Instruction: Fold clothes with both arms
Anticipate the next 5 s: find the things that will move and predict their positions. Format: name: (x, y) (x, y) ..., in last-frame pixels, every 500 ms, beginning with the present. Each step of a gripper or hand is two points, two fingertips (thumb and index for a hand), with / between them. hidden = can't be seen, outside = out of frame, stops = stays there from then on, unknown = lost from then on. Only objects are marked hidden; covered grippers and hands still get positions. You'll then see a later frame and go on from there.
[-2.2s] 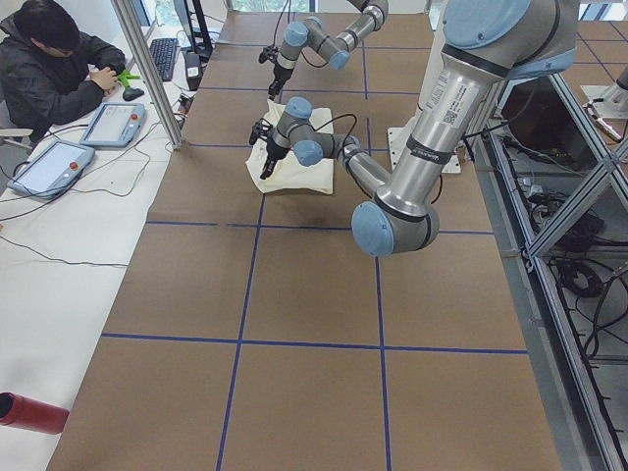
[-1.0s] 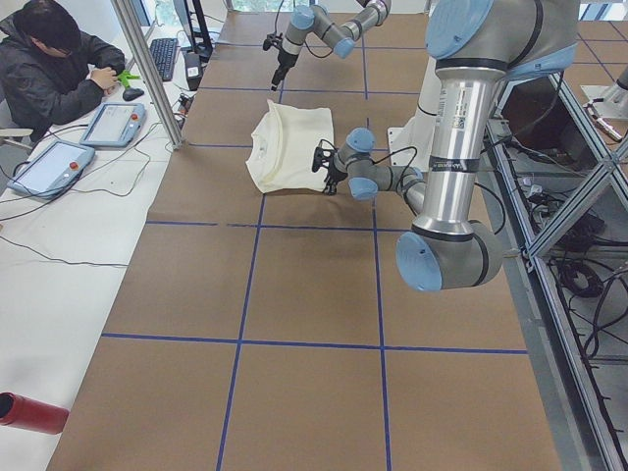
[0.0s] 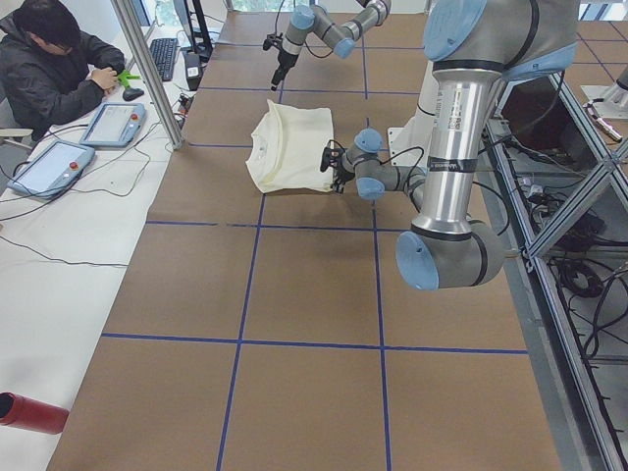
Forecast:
cream shirt: (292, 149) (286, 159) (279, 168) (269, 175) (258, 179) (258, 179) (258, 179) (258, 179) (258, 179) (258, 179) (269, 168)
hand on the left: (112, 72)/(117, 79) (112, 72)/(117, 79) (113, 72)/(118, 79) (113, 72)/(118, 79) (110, 69)/(115, 76) (91, 57)/(97, 61) (73, 44)/(79, 47) (58, 33)/(65, 34) outside outside outside
robot's left gripper: (333, 188)/(333, 188) (315, 194)/(315, 194) (259, 216)/(259, 216) (204, 210)/(204, 210) (190, 207)/(195, 201) (199, 206)/(213, 189) stops
robot's right gripper: (274, 91)/(281, 81) (274, 92)/(282, 82) (275, 92)/(283, 82) (277, 91)/(285, 82) (281, 98)/(288, 89) (269, 123)/(278, 116) (274, 140)/(282, 134) (276, 146)/(283, 140) (279, 148)/(284, 142) (280, 149)/(285, 144) (284, 146)/(284, 146)

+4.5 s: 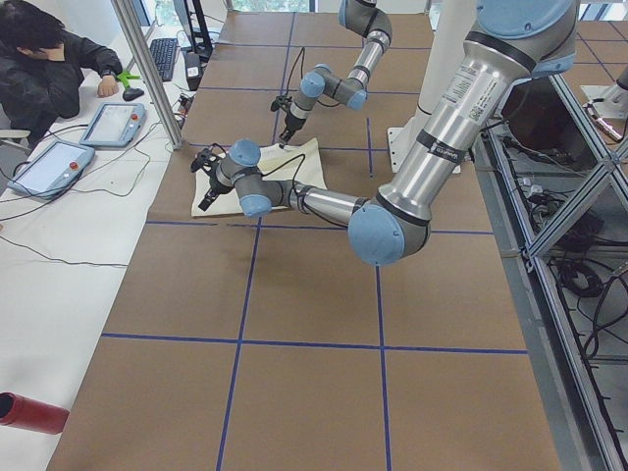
cream shirt: (258, 179) (270, 168) (281, 158) (287, 153) (289, 152) (290, 151) (290, 151) (290, 151) (294, 148) stops
robot's left gripper: (203, 207)/(217, 190) (203, 207)/(217, 189) (206, 206)/(220, 188) (212, 205)/(226, 187) (217, 206)/(231, 188) (217, 207)/(232, 188) (217, 207)/(232, 189) (218, 207)/(232, 189) (218, 207)/(232, 189) (218, 206)/(232, 188) (239, 191)/(249, 170)
robot's right gripper: (280, 149)/(285, 145) (284, 146)/(284, 146) (301, 129)/(301, 129) (317, 121)/(317, 120) (323, 120)/(324, 111) (337, 126)/(332, 118) (339, 127)/(336, 122) (336, 122)/(336, 122) (342, 114)/(342, 114) (348, 116)/(347, 114) (342, 103)/(340, 99)

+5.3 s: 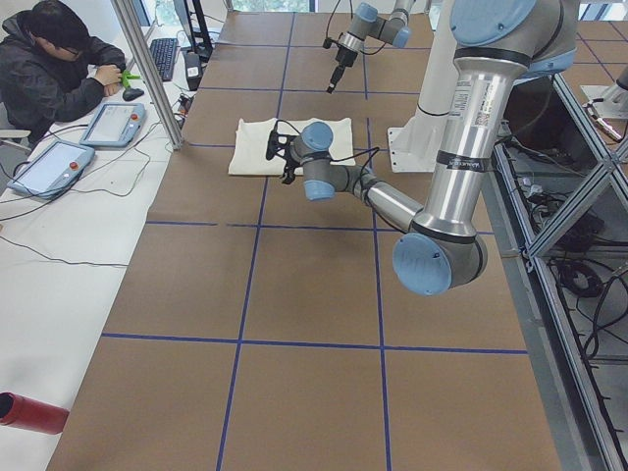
robot's left gripper: (279, 178)/(284, 155) (325, 171)/(323, 148) (346, 169)/(342, 150) (350, 168)/(345, 155) (351, 173)/(345, 161) (352, 175)/(347, 162) (355, 175)/(349, 163) (353, 172)/(349, 164) (350, 166)/(350, 165) stops
robot's right gripper: (329, 94)/(332, 91) (319, 88)/(327, 86) (318, 89)/(326, 87) (318, 89)/(326, 87) (318, 89)/(326, 87) (318, 89)/(326, 87) (317, 89)/(325, 87) (316, 89)/(324, 87) (318, 93)/(327, 92) (324, 110)/(332, 107) (326, 121)/(335, 115)

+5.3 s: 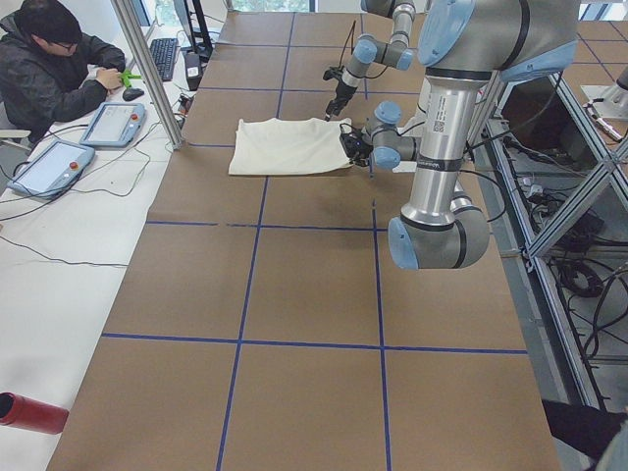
cream shirt: (292, 147) (292, 147) (292, 147) (292, 147) (292, 147) (297, 145) (305, 143) (313, 141) (316, 142) stops
robot's left gripper: (351, 163)/(351, 162) (351, 163)/(350, 162) (350, 163)/(350, 162) (350, 162)/(350, 162) (350, 162)/(350, 162) (350, 162)/(350, 162) (352, 149)/(351, 149) (362, 123)/(362, 122) (363, 120)/(363, 120) (332, 126)/(332, 125) (307, 137)/(307, 136)
robot's right gripper: (327, 121)/(335, 116) (337, 127)/(346, 122) (341, 131)/(350, 126) (339, 133)/(348, 128) (337, 133)/(345, 130) (338, 131)/(339, 131) (339, 120)/(339, 120) (361, 97)/(361, 97) (364, 97)/(364, 97) (338, 104)/(339, 104) (316, 115)/(317, 115)

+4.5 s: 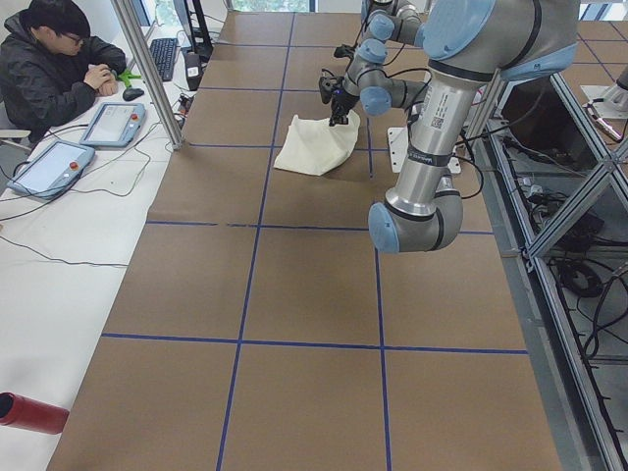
robot's left gripper: (331, 126)/(331, 125) (307, 137)/(307, 137) (296, 149)/(296, 148) (295, 151)/(295, 150) (287, 152)/(289, 141) (279, 156)/(285, 138) stops
robot's right gripper: (338, 104)/(338, 104) (316, 115)/(317, 115) (310, 121)/(310, 121) (306, 123)/(307, 123) (300, 124)/(308, 117) (307, 128)/(315, 119) (308, 132)/(314, 122) (297, 130)/(304, 121) (299, 131)/(305, 124) (299, 127)/(299, 127) (287, 119)/(287, 119)

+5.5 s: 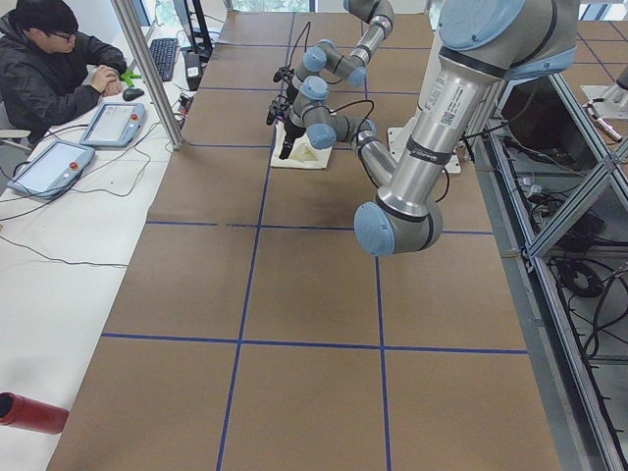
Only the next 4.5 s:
robot's left gripper: (281, 158)/(287, 140) (294, 158)/(299, 138) (316, 156)/(316, 141) (314, 157)/(314, 147) (311, 154)/(311, 154) (311, 151)/(311, 146) (310, 157)/(311, 146) (311, 156)/(311, 147) (314, 155)/(314, 155) (316, 166)/(316, 165)
robot's right gripper: (282, 117)/(283, 117) (273, 109)/(280, 101) (273, 105)/(280, 95) stops

